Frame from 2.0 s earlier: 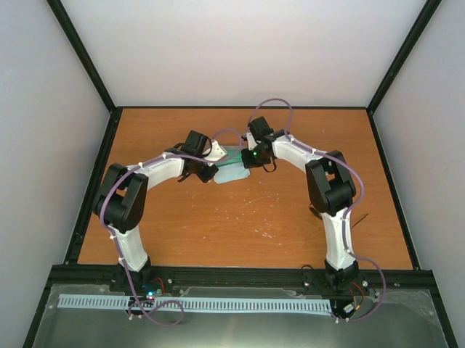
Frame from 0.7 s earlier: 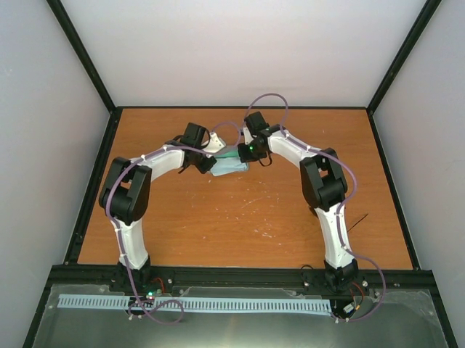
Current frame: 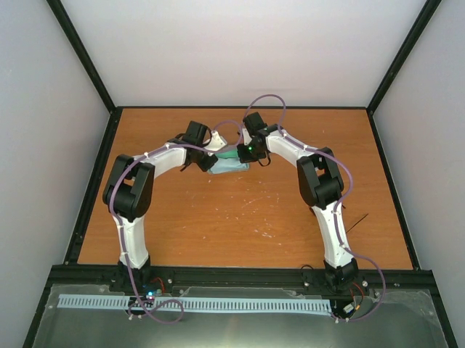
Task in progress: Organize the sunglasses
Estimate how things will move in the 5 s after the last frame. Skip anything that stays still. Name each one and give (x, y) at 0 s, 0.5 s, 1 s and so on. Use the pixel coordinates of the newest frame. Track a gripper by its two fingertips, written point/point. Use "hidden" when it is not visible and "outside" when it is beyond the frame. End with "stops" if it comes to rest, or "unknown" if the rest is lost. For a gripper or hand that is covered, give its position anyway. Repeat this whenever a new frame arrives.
robot's left gripper: (212, 159)/(212, 159) (212, 158)/(212, 158) (210, 156)/(214, 160) (209, 158)/(215, 164) (212, 157)/(219, 163) stops
robot's right gripper: (241, 160)/(241, 160) (240, 158)/(241, 158) (239, 158)/(243, 158) (248, 155)/(256, 154) (300, 185)/(317, 190) (315, 210)/(329, 225) (320, 216)/(329, 234) (326, 204)/(332, 221) (324, 211)/(328, 229) (329, 202)/(333, 219) (349, 198)/(351, 202)

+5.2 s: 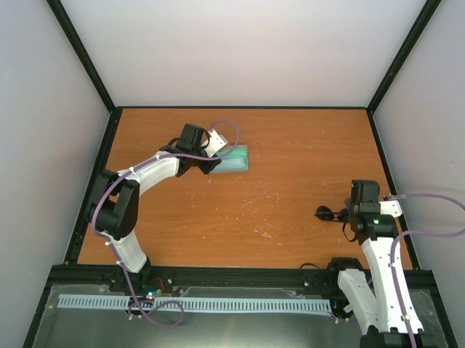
dark sunglasses: (339, 213) (339, 213) (339, 213) (336, 213) (335, 214) (334, 213) (328, 205) (322, 194) (309, 179) (303, 175) (297, 169)
robot's left gripper: (214, 155)/(220, 161) (215, 156)/(220, 163) (215, 155)/(220, 161) (215, 155)/(221, 161) (213, 156)/(218, 162) (211, 154)/(217, 160) (211, 154)/(217, 160) (211, 153)/(217, 159) (211, 152)/(216, 158) (191, 124)/(196, 127) (199, 141)/(202, 143)
robot's right gripper: (363, 209)/(363, 210) (395, 208)/(396, 209) (371, 206)/(372, 206) (351, 199)/(355, 206) (337, 207)/(343, 226) (334, 208)/(337, 218) (327, 203)/(328, 206) (324, 196)/(325, 197) (306, 173)/(307, 174) (298, 173)/(298, 173) (291, 165)/(292, 165)

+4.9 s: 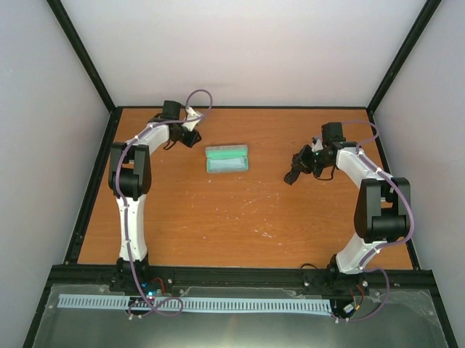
light blue cleaning cloth: (227, 165) (233, 165) (244, 165) (254, 163) (256, 163) (256, 163) (257, 163) (257, 163) (257, 163) (257, 162) (261, 163)
grey glasses case with green lining: (227, 159) (232, 160) (243, 160) (252, 159) (254, 159) (254, 159) (255, 159) (256, 159) (256, 159) (255, 158) (259, 159)
dark sunglasses: (298, 170) (291, 166) (276, 165) (269, 161) (271, 158) (269, 157) (266, 158) (262, 157) (259, 160) (258, 160) (263, 162)
robot's left gripper: (198, 137)/(201, 139) (208, 160)/(210, 162) (217, 166)/(220, 167) (230, 168)/(233, 170) (213, 163)/(213, 163) (230, 153)/(230, 154) (238, 160)/(238, 161) (243, 164)/(243, 164) stops
robot's right gripper: (292, 165)/(293, 166) (286, 162)/(287, 163) (271, 161)/(271, 162) (263, 157)/(264, 157) (266, 154)/(267, 155) (265, 152)/(265, 152) (261, 155)/(261, 156) (258, 156)/(259, 157) (254, 158)/(255, 159) (250, 158)/(255, 161) (253, 157)/(261, 162)

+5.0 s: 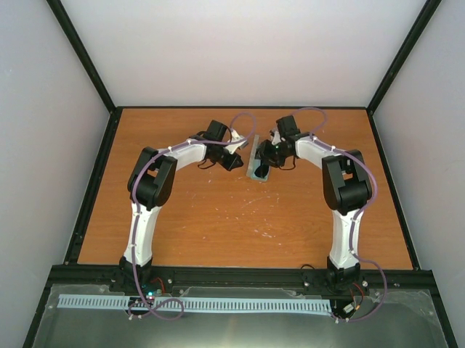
robot's left gripper: (242, 165)/(243, 165) (242, 165)/(243, 165) (242, 165)/(243, 165) (242, 166)/(242, 166) (242, 167)/(242, 167) (241, 167)/(242, 167) (241, 161)/(241, 161) (248, 152)/(248, 152) (254, 159)/(254, 159) (256, 159)/(256, 159) (263, 165)/(263, 165)
robot's right gripper: (253, 157)/(262, 162) (262, 159)/(262, 159) (258, 159)/(267, 163) (268, 153)/(268, 153) (267, 158)/(268, 158) (263, 161)/(264, 161) (275, 148)/(276, 148) (274, 162)/(274, 163) (271, 162)/(272, 162) (270, 161)/(271, 162) (264, 166)/(264, 166)

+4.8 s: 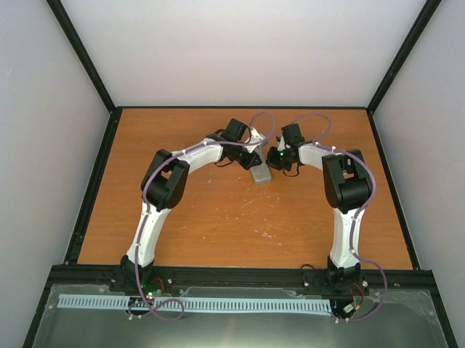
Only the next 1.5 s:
robot's left gripper: (261, 164)/(261, 164) (248, 158)/(253, 163) (201, 124)/(221, 134) (164, 141)/(186, 143)
robot's right gripper: (265, 164)/(266, 164) (265, 173)/(265, 173) (272, 164)/(283, 169) (307, 162)/(322, 168)

